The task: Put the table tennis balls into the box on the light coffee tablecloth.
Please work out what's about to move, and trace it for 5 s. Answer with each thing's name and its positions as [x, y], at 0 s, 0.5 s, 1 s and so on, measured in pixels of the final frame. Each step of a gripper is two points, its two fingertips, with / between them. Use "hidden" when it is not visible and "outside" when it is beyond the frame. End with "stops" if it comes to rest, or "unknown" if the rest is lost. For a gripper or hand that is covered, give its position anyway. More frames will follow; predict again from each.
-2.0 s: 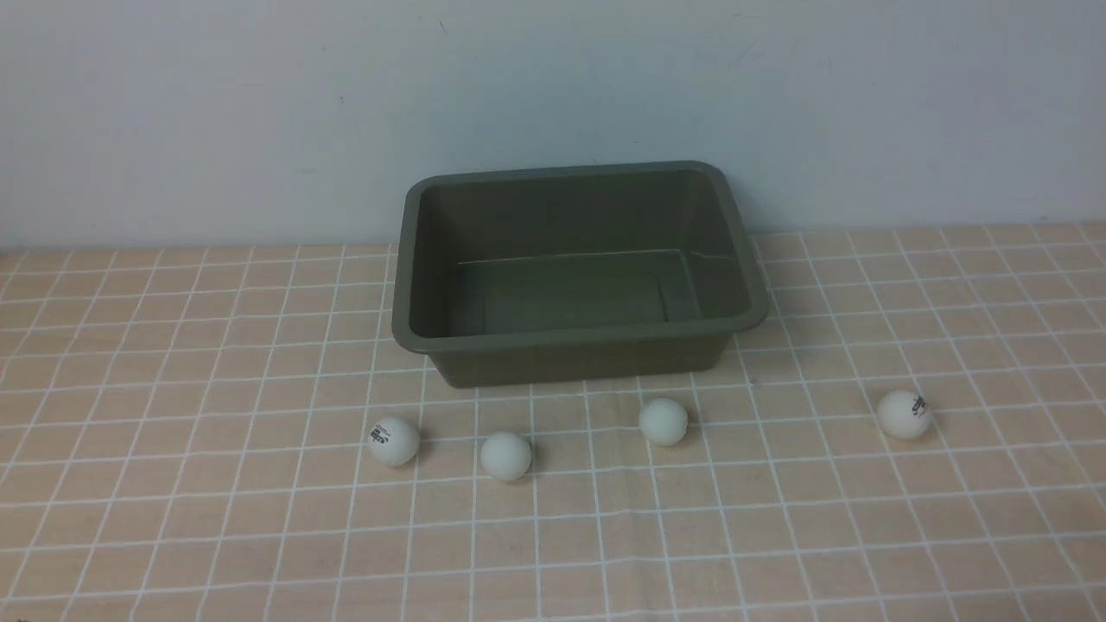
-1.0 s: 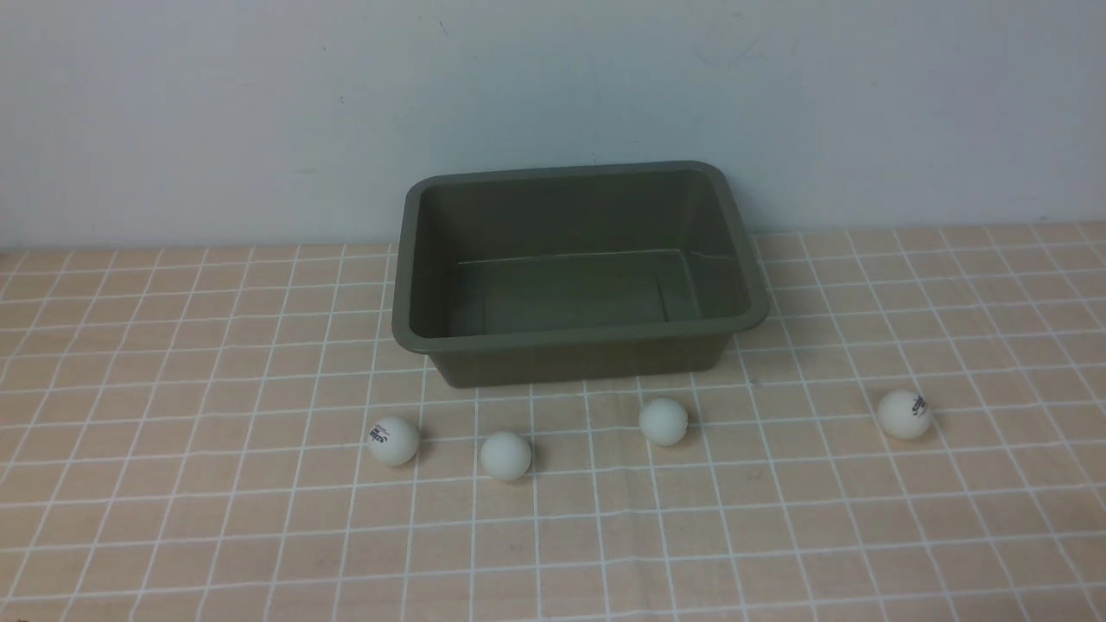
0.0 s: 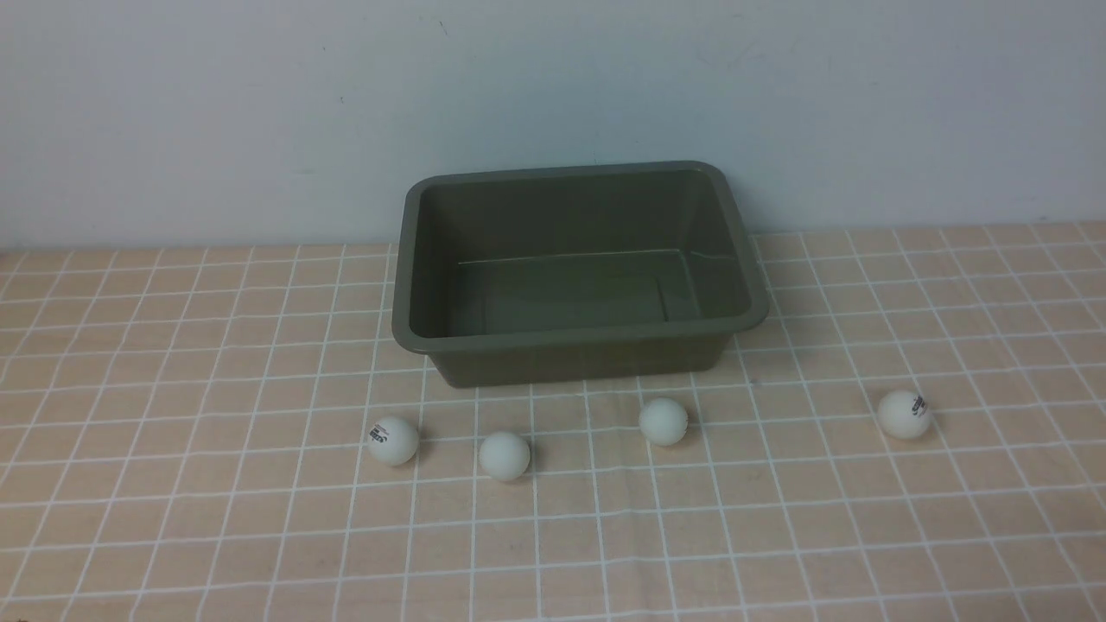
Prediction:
robot's left gripper: outside outside outside outside outside outside [51, 568]/[51, 568] [78, 526]/[78, 526] [241, 388]/[269, 396] [350, 377]/[362, 376] [296, 337]/[296, 337]

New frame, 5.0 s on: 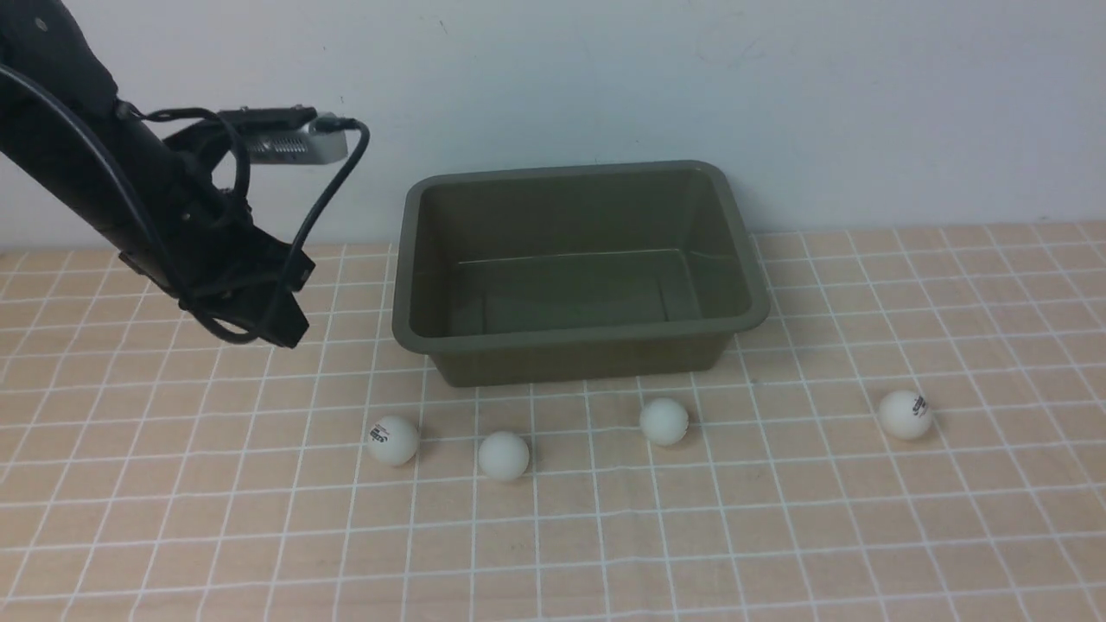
robot's left gripper: [296, 337]/[296, 337] [283, 392]/[284, 392] [333, 409]/[373, 419] [356, 388]/[402, 412] [374, 414]/[417, 441] [278, 356]/[324, 393] [271, 279]/[312, 319] [286, 295]/[325, 327] [339, 280]/[363, 312] [347, 304]/[358, 346] [362, 276]/[375, 316]

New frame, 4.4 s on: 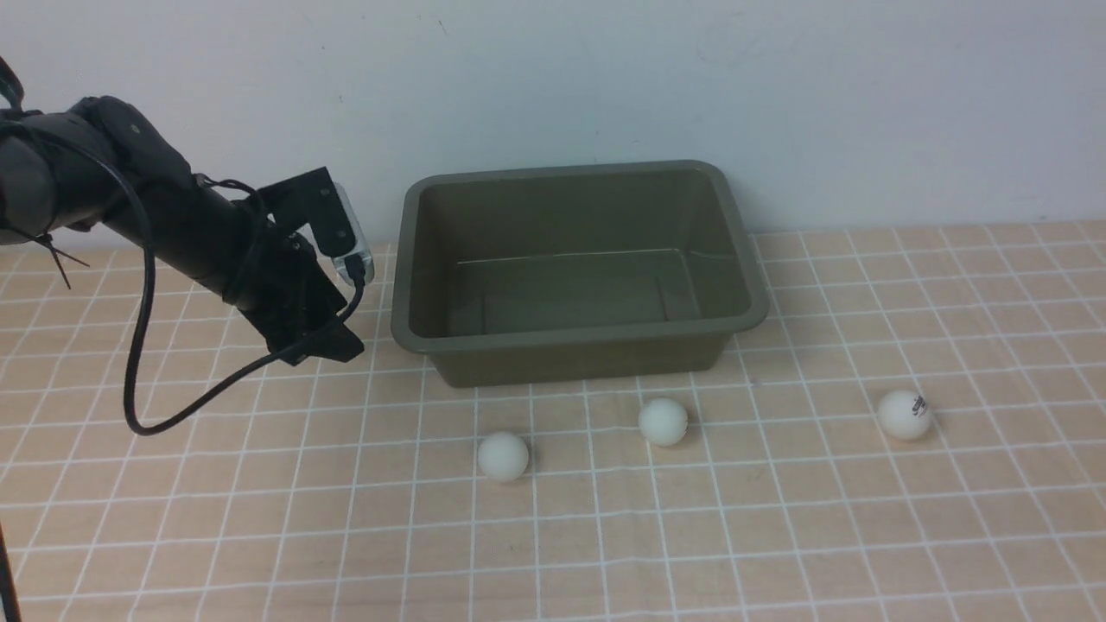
white table tennis ball with logo: hidden hidden hidden hidden hidden hidden hidden [500, 284] [529, 320] [556, 287] [582, 254]
robot's left gripper: [342, 313]/[355, 352] [360, 287]/[371, 328] [380, 280]/[396, 317] [389, 276]/[407, 314] [409, 288]/[426, 327] [399, 274]/[416, 305] [418, 229]/[432, 262] [484, 248]/[512, 273] [459, 196]/[486, 205] [411, 433]/[427, 437] [449, 484]/[467, 489]

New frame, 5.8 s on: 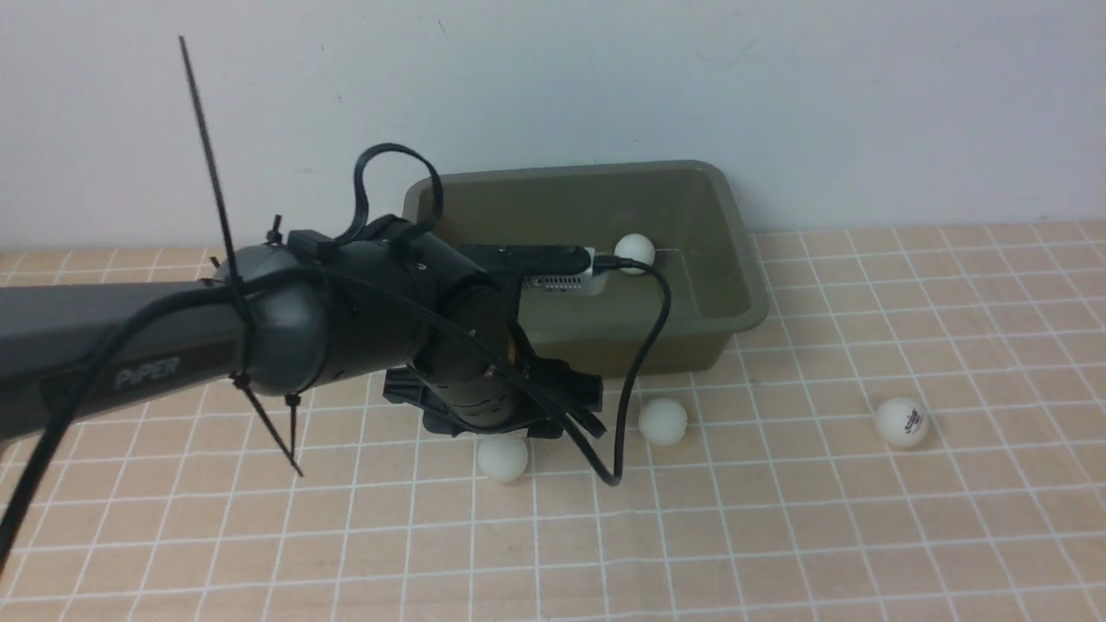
white table tennis ball with logo: [634, 252] [630, 251] [615, 254] [603, 256] stops
plain white table tennis ball: [503, 456] [503, 456] [502, 456] [497, 463] [494, 450] [513, 314] [506, 293] [524, 276] [540, 257] stops
robot's left gripper: [491, 422]/[552, 425] [456, 433]/[515, 441] [469, 430]/[527, 438] [483, 443]/[537, 451] [485, 453]/[532, 463] [500, 297]/[546, 305] [496, 257]/[540, 276] [556, 132]/[581, 133] [459, 260]/[459, 260] [253, 282]/[253, 282] [268, 277]/[268, 277]
robot's right gripper: outside outside outside outside outside outside outside outside outside outside [962, 320]/[1002, 308]

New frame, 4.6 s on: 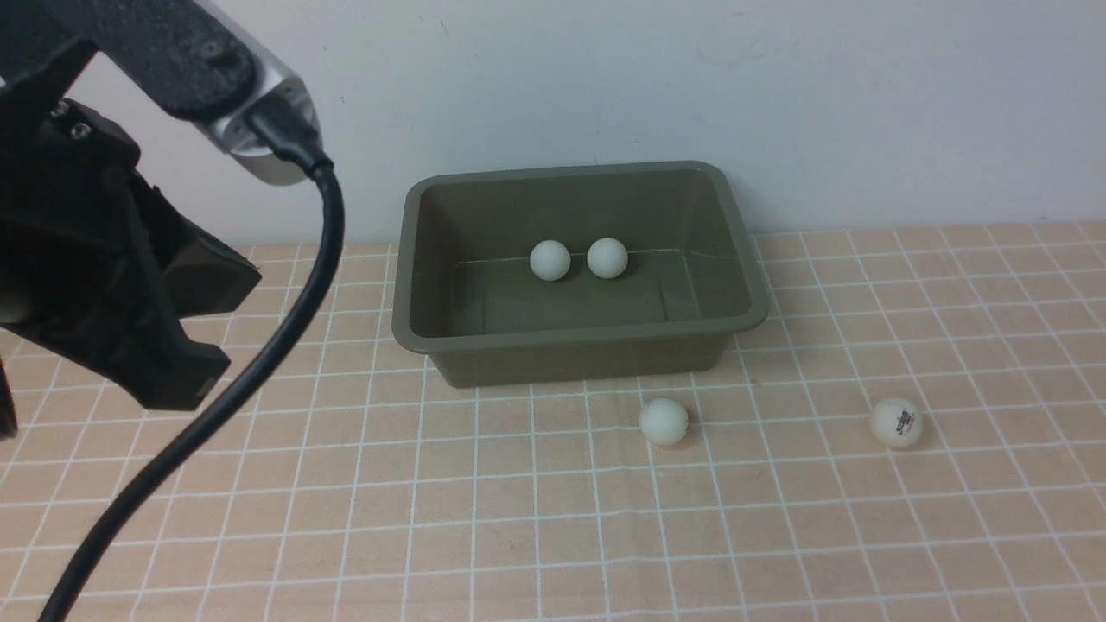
white table tennis ball with logo: [897, 423] [897, 423] [897, 423] [897, 423] hidden hidden hidden [700, 237] [640, 276] [632, 275] [621, 284]
robot's left gripper: [241, 284]/[241, 284] [268, 277]/[268, 277] [269, 277]/[269, 277] [278, 279]/[278, 279] [278, 279]/[278, 279] [278, 279]/[278, 279] [278, 279]/[278, 279] [278, 280]/[278, 280] [285, 283]/[285, 283] stops
robot's right gripper: outside [937, 314]/[987, 303] [907, 357]/[961, 351] [894, 411]/[946, 404] [868, 415]/[916, 409] [863, 415]/[904, 409] [819, 277]/[855, 272] [647, 256]/[674, 231] [687, 208]/[724, 182] [846, 70]/[879, 61] [827, 292]/[842, 288]

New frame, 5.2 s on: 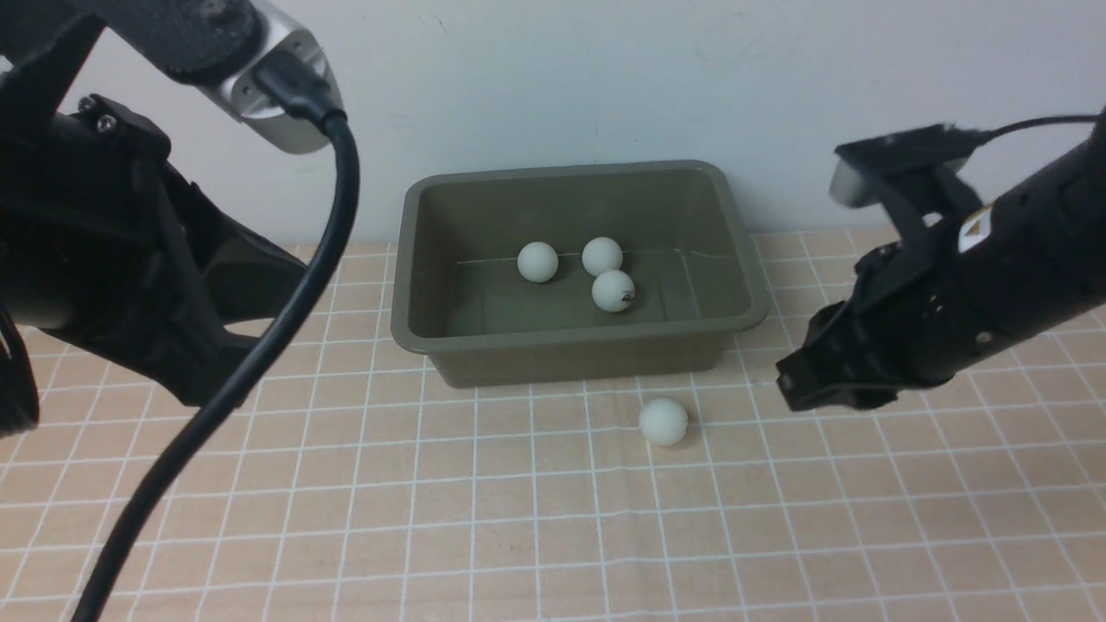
plain white table tennis ball: [664, 422] [664, 422] [664, 422] [664, 422] [664, 422] hidden hidden [680, 320] [653, 254] hidden hidden
white table tennis ball with logo: [613, 290] [585, 305] [559, 316] [546, 323] [548, 325] [556, 322] [565, 318] [574, 319] stops
robot's left gripper: [293, 286]/[293, 286] [301, 296]/[301, 296] [299, 301]/[299, 301] [298, 303]/[298, 303] [298, 307]/[298, 307] [298, 308]/[298, 308] [299, 311]/[299, 311] [299, 314]/[299, 314] [304, 317]/[304, 317] [315, 320]/[315, 320] [323, 296]/[323, 296]
robot's right gripper: [798, 386]/[814, 381] [685, 409]/[735, 396] [652, 408]/[712, 399] [637, 402]/[694, 391] [644, 425]/[701, 413] [653, 422]/[690, 414] [659, 414]/[696, 404] [685, 309]/[725, 291] [639, 245]/[676, 226] [715, 82]/[768, 56] outside

